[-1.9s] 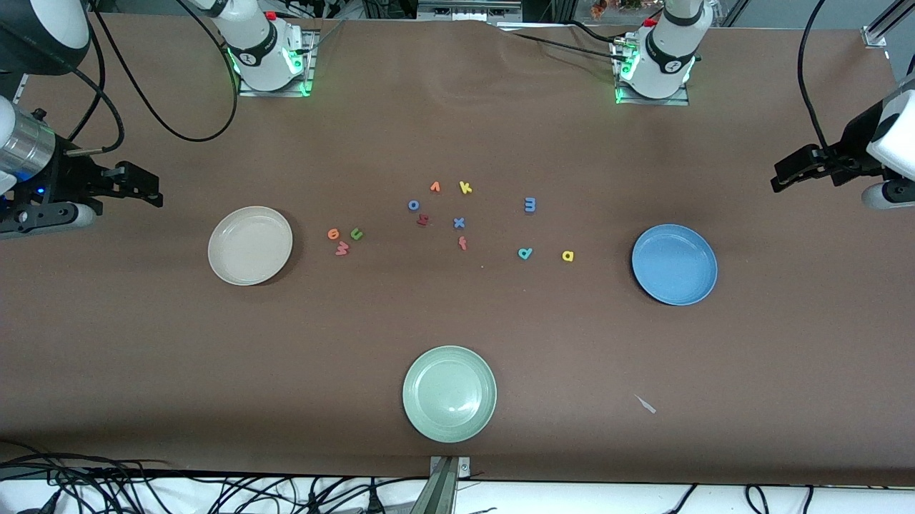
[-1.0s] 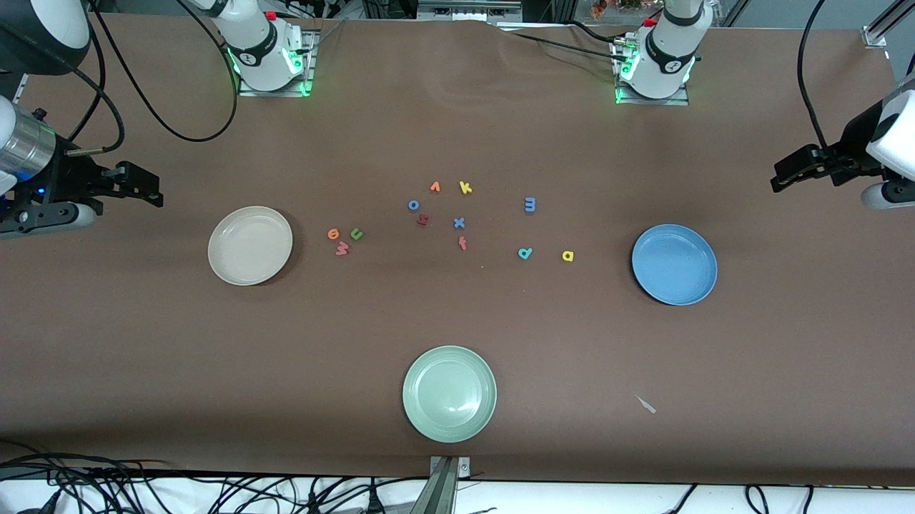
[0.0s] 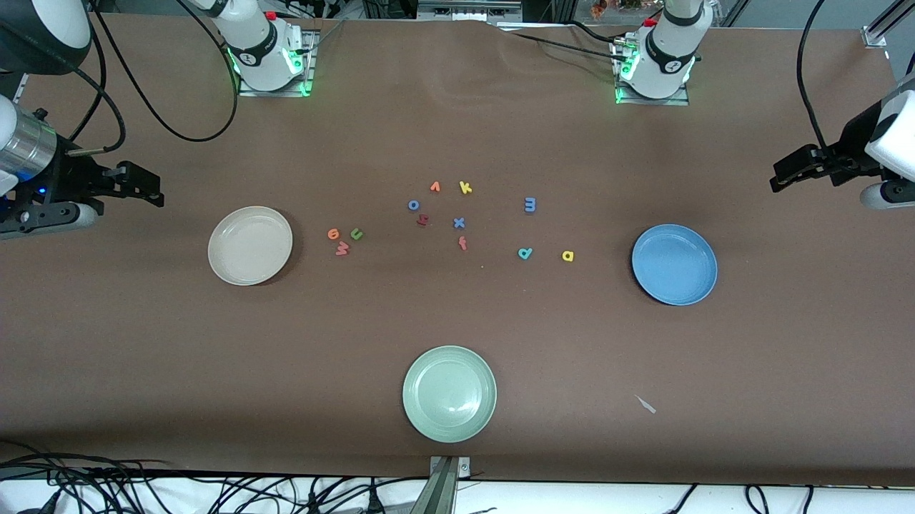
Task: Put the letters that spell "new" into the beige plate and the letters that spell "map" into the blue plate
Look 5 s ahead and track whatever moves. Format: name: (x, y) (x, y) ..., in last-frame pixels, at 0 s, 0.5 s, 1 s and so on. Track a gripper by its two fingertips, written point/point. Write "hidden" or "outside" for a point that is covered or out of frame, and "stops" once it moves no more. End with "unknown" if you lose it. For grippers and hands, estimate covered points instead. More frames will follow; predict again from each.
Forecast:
robot's left gripper: (774, 186)/(830, 180) (774, 186)/(830, 180) (773, 186)/(829, 180) (772, 186)/(828, 180) (766, 188)/(822, 183) (768, 192)/(823, 187) (758, 203)/(811, 198) (740, 213)/(792, 209) (662, 240)/(709, 240) (583, 240)/(626, 241) (528, 219)/(568, 220)
robot's right gripper: (105, 209)/(160, 202) (106, 209)/(161, 202) (112, 211)/(166, 203) (150, 226)/(199, 216) (189, 236)/(235, 224) (190, 243)/(238, 229) (171, 246)/(219, 236) (216, 265)/(259, 254) (296, 256)/(334, 249) (304, 243)/(340, 236) (317, 237)/(351, 228)

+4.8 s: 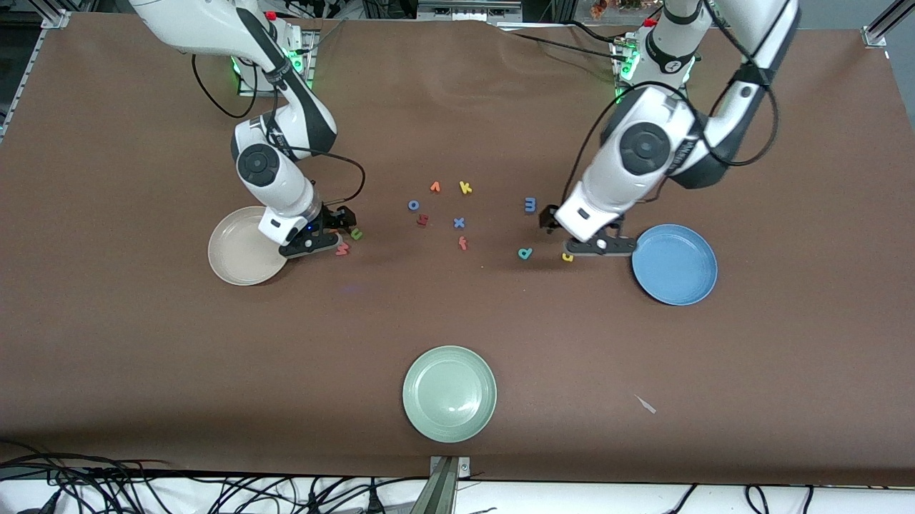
blue letter m: (530, 204) hidden hidden hidden hidden hidden hidden hidden hidden (652, 260) (652, 260)
robot's left gripper: (549, 229)/(591, 229) (516, 210)/(553, 212) (515, 206)/(547, 209) (518, 204)/(538, 206) (524, 206)/(534, 207) (555, 219)/(566, 221) (628, 245)/(639, 248) (662, 249)/(674, 254) (632, 257)/(668, 269) (570, 261)/(608, 268) (557, 255)/(592, 260)
robot's right gripper: (312, 239)/(347, 230) (317, 235)/(351, 225) (317, 234)/(351, 224) (321, 235)/(347, 227) (330, 234)/(341, 230) (301, 238)/(312, 235) (302, 239)/(324, 233) (321, 245)/(343, 238) (330, 246)/(351, 238) stops

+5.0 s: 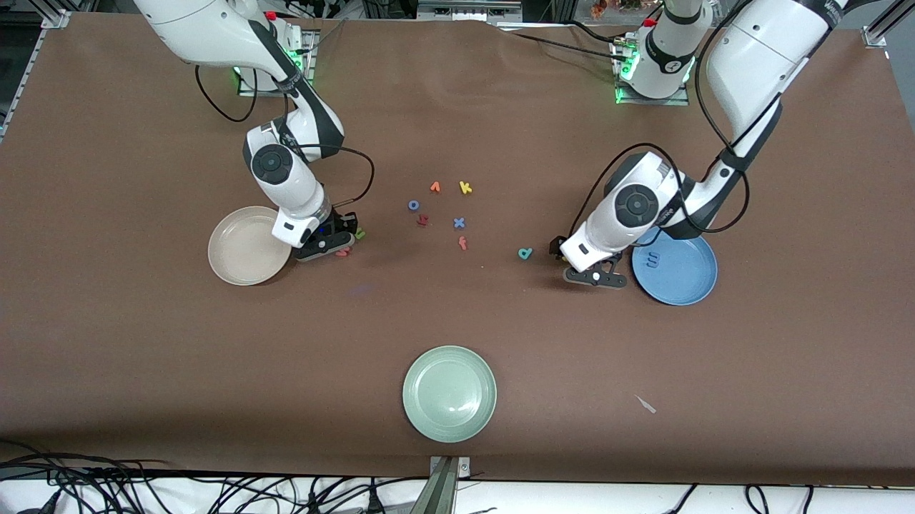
robot's left gripper: (558, 255)/(593, 261) (554, 252)/(580, 256) (559, 254)/(576, 257) (563, 255)/(574, 257) (603, 257)/(614, 260) (661, 256)/(674, 263) (602, 254)/(639, 264) (531, 249)/(569, 259) (514, 250)/(549, 262) (508, 247)/(542, 260) (512, 250)/(536, 259)
robot's right gripper: (332, 246)/(348, 240) (334, 245)/(345, 241) (308, 249)/(318, 245) (254, 256)/(267, 250) (254, 256)/(280, 245) (307, 254)/(332, 247) (329, 261)/(353, 255) (333, 261)/(350, 257) (327, 259)/(337, 256) (268, 258)/(279, 254) (261, 247)/(282, 240)

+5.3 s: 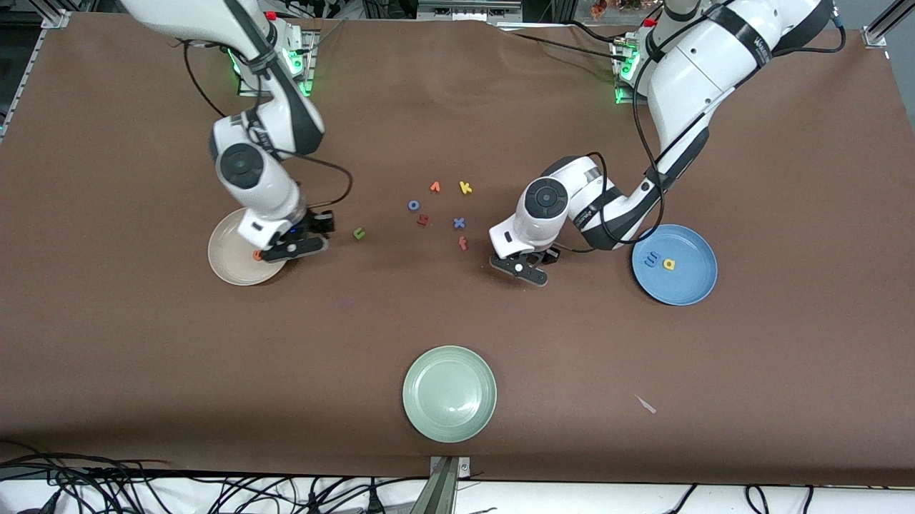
green letter n: (359, 233) hidden hidden hidden hidden hidden hidden hidden (244, 224) stops
robot's left gripper: (515, 252)/(533, 259) (520, 255)/(530, 259) (555, 261)/(565, 266) (624, 266)/(634, 272) (672, 265)/(689, 278) (691, 255)/(728, 278) (709, 236)/(752, 254) (740, 216)/(789, 225) (747, 209)/(798, 211) (789, 195)/(846, 193) (787, 182)/(850, 182)
robot's right gripper: (303, 240)/(327, 235) (339, 234)/(364, 231) (347, 234)/(370, 231) (349, 234)/(366, 232) (335, 237)/(347, 235) (256, 239)/(268, 234) (232, 216)/(244, 212) (225, 217)/(250, 209) (212, 222)/(242, 212) (165, 226)/(212, 213) (118, 193)/(174, 185)

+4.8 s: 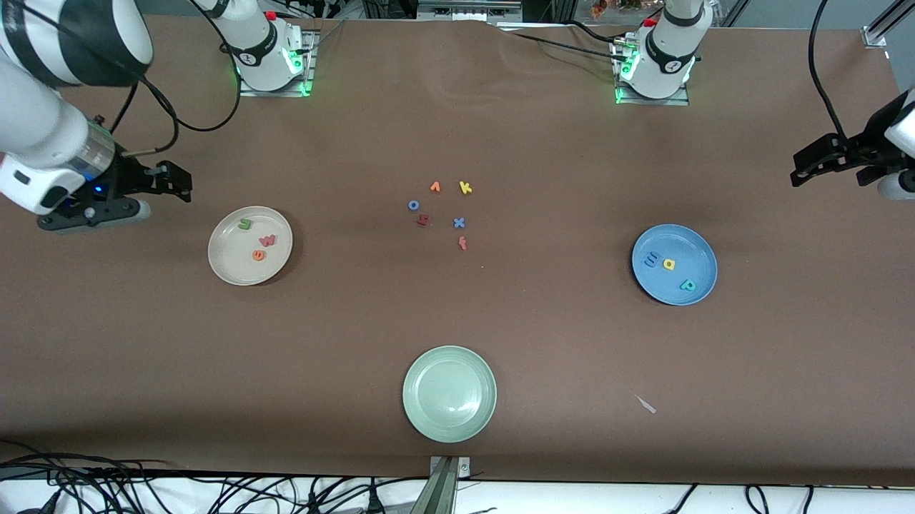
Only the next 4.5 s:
robot's left gripper: (794, 180)/(856, 180) (778, 185)/(839, 186) (771, 185)/(828, 186) stops
robot's right gripper: (132, 205)/(185, 196) (105, 187)/(163, 179) (96, 186)/(155, 178) (86, 186)/(146, 179) (79, 187)/(141, 180) (82, 189)/(143, 183) (84, 189)/(145, 182) (83, 189)/(145, 183) (93, 189)/(152, 182) (96, 189)/(154, 182)

